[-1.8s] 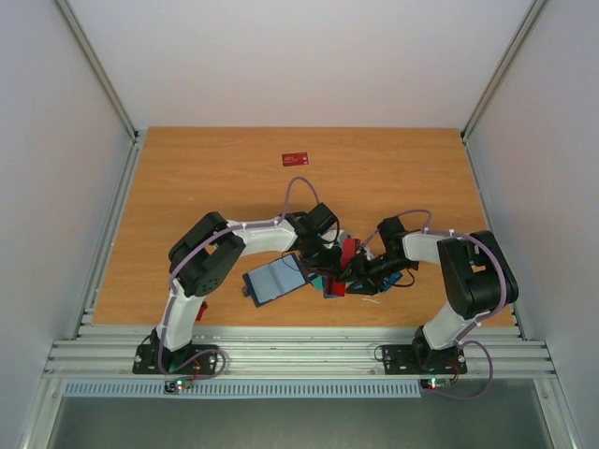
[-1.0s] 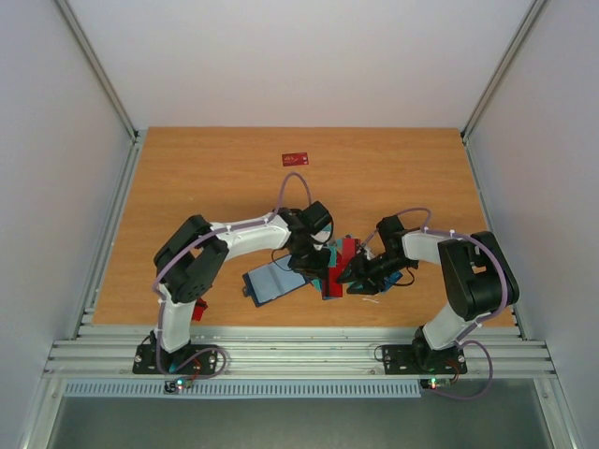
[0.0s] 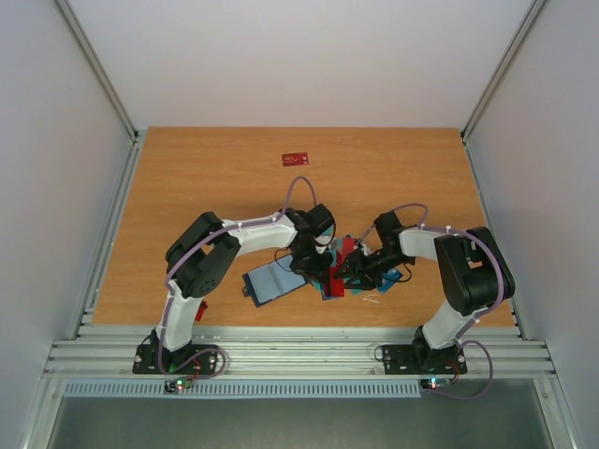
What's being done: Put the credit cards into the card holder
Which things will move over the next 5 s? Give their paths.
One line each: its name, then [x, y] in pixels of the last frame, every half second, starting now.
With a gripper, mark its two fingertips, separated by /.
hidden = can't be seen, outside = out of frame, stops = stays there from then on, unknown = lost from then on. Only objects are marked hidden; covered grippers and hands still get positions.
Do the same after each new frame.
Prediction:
red VIP credit card: [336, 283] [334, 284] [336, 283] [337, 282] [336, 282] [333, 282] [338, 289] [340, 291] [338, 289] [331, 293] [317, 297]
blue credit card: [329, 285] [329, 285] [327, 285] [327, 285] [327, 285] [327, 285] [327, 285] [327, 285] [325, 285] [320, 285] [317, 286]
robot's left gripper: [326, 284]/[326, 284] [325, 284]/[325, 284] [327, 284]/[327, 284] [327, 285]/[327, 285] [327, 285]/[327, 285] [325, 288]/[325, 288] [325, 288]/[325, 288] [324, 287]/[324, 287] [313, 283]/[313, 283] [306, 287]/[306, 287] [304, 294]/[305, 294]
robot's right gripper: [334, 281]/[343, 284] [331, 285]/[340, 286] [334, 281]/[345, 281] [336, 277]/[346, 276] [331, 276]/[341, 275] [326, 273]/[332, 272] [325, 282]/[328, 282] [334, 286]/[342, 285] [342, 274]/[350, 273] [334, 280]/[341, 278] [321, 301]/[327, 298]

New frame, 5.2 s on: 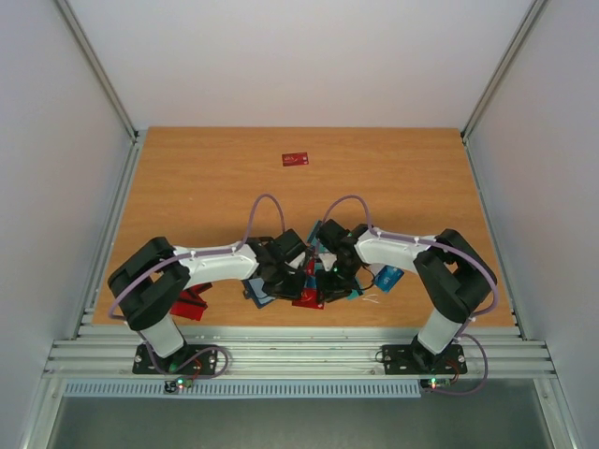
red VIP credit card: [309, 298] [307, 298] [308, 304] [307, 314] [306, 316] [306, 316] [307, 316] [308, 317] [309, 318] [312, 320] [307, 325]
robot's left gripper: [301, 299]/[302, 299] [317, 281]/[320, 282] [317, 292]/[321, 293] [314, 304]/[318, 305] [300, 305]/[308, 307] [297, 304]/[307, 308] [294, 312]/[304, 316] [295, 320]/[304, 324] [298, 308]/[310, 315] [302, 312]/[313, 318] [303, 315]/[314, 320]
robot's right gripper: [318, 305]/[324, 301] [326, 306]/[333, 302] [343, 304]/[351, 300] [340, 303]/[348, 299] [333, 316]/[345, 314] [331, 323]/[345, 323] [320, 329]/[336, 329] [315, 329]/[330, 330] [315, 331]/[331, 333] [315, 330]/[330, 333] [313, 330]/[323, 332]

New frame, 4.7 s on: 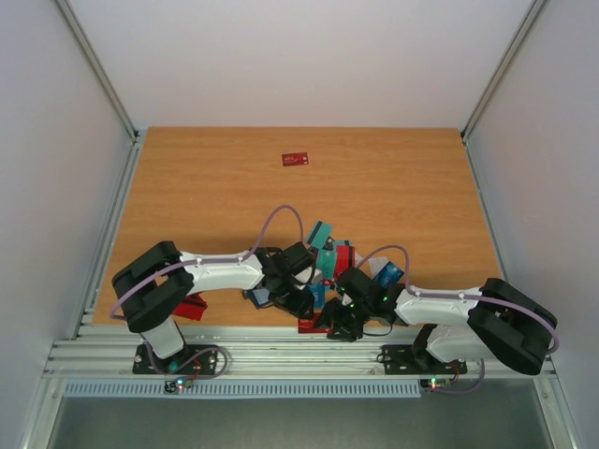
red VIP credit card: [314, 323] [301, 326] [296, 326] [294, 310] [312, 264] [312, 253] [305, 250] [304, 254] [277, 276] [267, 281] [263, 280]
robot's left gripper: [302, 314]/[313, 320] [304, 316]/[314, 321] [301, 315]/[312, 320] [292, 288]/[305, 293] [278, 255]/[290, 258] [287, 245]/[294, 248] [296, 248]/[297, 249] [298, 253]/[298, 253] [280, 272]/[280, 272] [253, 285]/[253, 285] [260, 282]/[260, 282]
robot's right gripper: [315, 331]/[328, 333] [315, 330]/[320, 331] [314, 326]/[314, 326] [306, 310]/[306, 310] [326, 266]/[326, 266] [330, 252]/[330, 252] [326, 247]/[326, 247] [324, 251]/[324, 251] [315, 247]/[318, 246] [299, 251]/[304, 252] [290, 253]/[296, 254]

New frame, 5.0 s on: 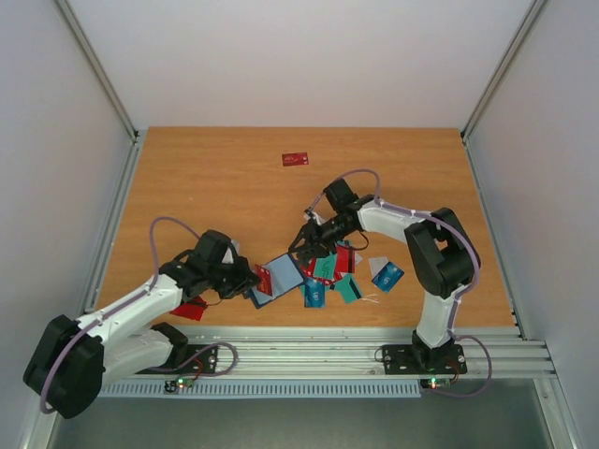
robot's right gripper: [290, 254]/[295, 255] [292, 263]/[297, 264] [295, 276]/[300, 277] [295, 277]/[300, 278] [295, 277]/[300, 279] [295, 278]/[300, 279] [296, 278]/[300, 279] [296, 278]/[300, 279] [293, 283]/[297, 284] [291, 285]/[296, 286] [289, 286]/[293, 288]

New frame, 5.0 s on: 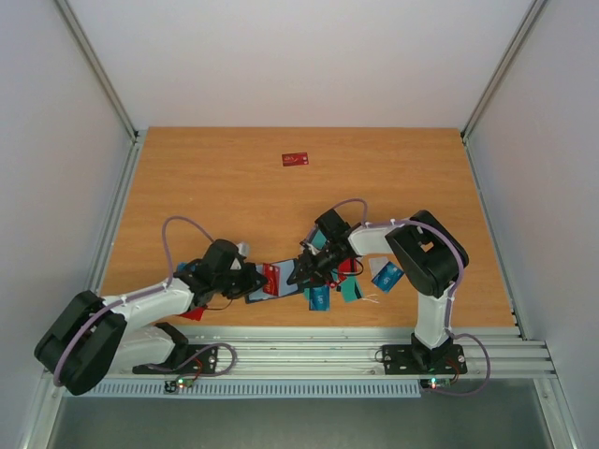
red VIP credit card: [271, 280] [271, 281] [271, 281] [269, 281] [268, 281] [266, 279] [262, 277] [262, 275] [262, 273] [259, 270] [261, 268]
robot's left gripper: [268, 282]/[268, 282] [268, 283]/[268, 283] [268, 283]/[268, 283] [267, 282]/[267, 282] [266, 284]/[266, 284] [265, 281]/[265, 281] [261, 280]/[261, 280] [262, 278]/[262, 278] [260, 276]/[260, 276] [258, 273]/[258, 273] [260, 270]/[260, 270]
robot's right gripper: [289, 286]/[293, 288] [290, 288]/[294, 289] [301, 290]/[305, 290] [298, 286]/[303, 285] [299, 290]/[300, 290] [299, 290]/[299, 290] [294, 291]/[294, 291] [294, 291]/[294, 291] [292, 292]/[292, 292] stops

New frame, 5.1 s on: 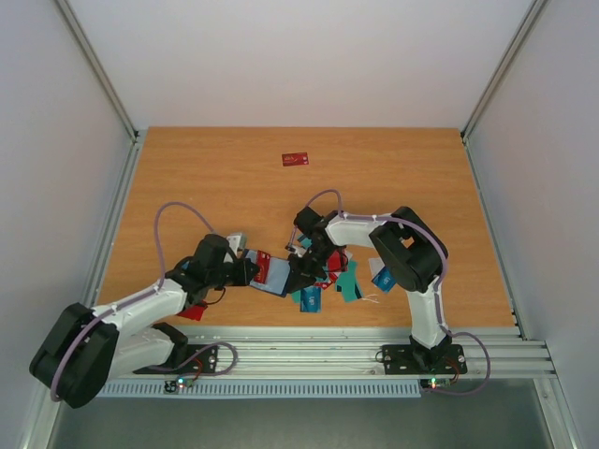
red VIP credit card: [261, 268] [260, 270] [258, 273] [255, 274] [256, 272] [261, 268] [265, 264] [269, 261] [274, 257] [277, 257] [277, 261]
blue credit card: [311, 298] [311, 298] [311, 298] [311, 298] [312, 298] [313, 298] [315, 294] [317, 290] stops
robot's left gripper: [261, 269]/[261, 269] [263, 263]/[263, 263] [262, 270]/[262, 270] [254, 278]/[254, 278] [258, 262]/[258, 262] [260, 269]/[260, 269] [263, 268]/[263, 268] [265, 264]/[265, 264] [268, 257]/[268, 257] [275, 260]/[275, 260] [275, 267]/[275, 267]
robot's right gripper: [288, 294]/[288, 294] [288, 294]/[288, 294] [288, 294]/[289, 294] [287, 285]/[287, 285] [298, 275]/[300, 276] [288, 293]/[290, 293] [282, 299]/[283, 299] [287, 287]/[289, 287] stops

